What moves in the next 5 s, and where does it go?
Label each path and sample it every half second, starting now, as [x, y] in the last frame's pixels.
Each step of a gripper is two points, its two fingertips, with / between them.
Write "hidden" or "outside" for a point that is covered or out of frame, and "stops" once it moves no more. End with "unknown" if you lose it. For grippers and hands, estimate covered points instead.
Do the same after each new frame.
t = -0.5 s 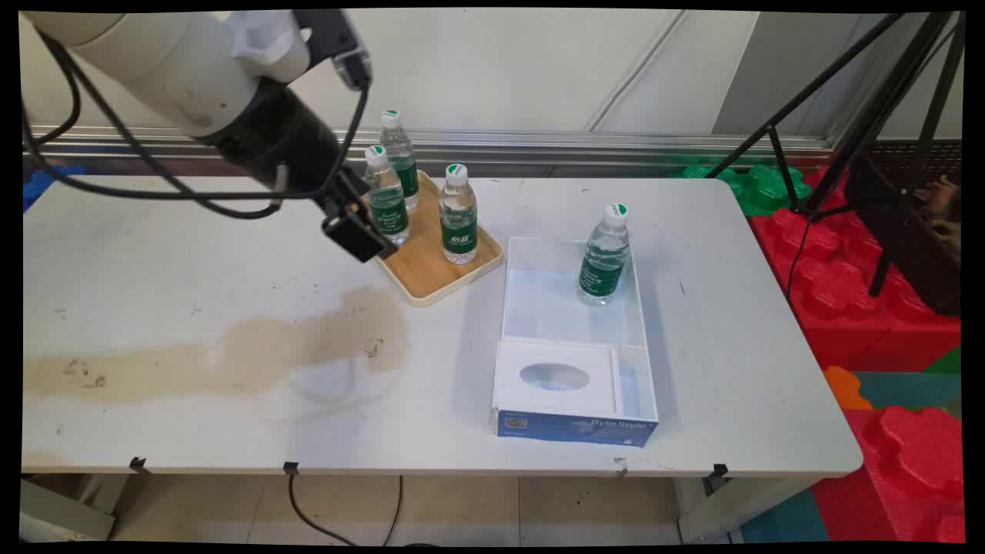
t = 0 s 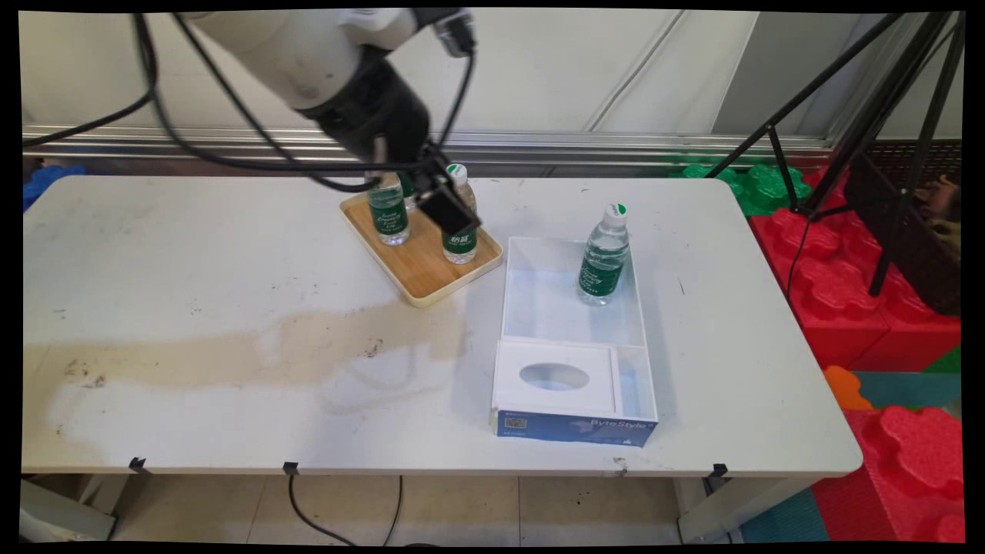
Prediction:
clear water bottle with green label: [605, 257] [605, 257] [605, 257] [605, 257] [608, 257] [611, 256] [614, 235] [562, 226] [501, 220] [441, 213] [418, 203]
black robot gripper: [462, 235]/[479, 222] [524, 242]/[533, 225] [586, 248]/[587, 229] [620, 263]/[612, 238] [636, 272]/[622, 241] [637, 265]/[623, 243] [641, 246]/[627, 224] [586, 237]/[578, 215] [522, 229]/[519, 207] [458, 222]/[461, 199] [432, 211]/[437, 189]

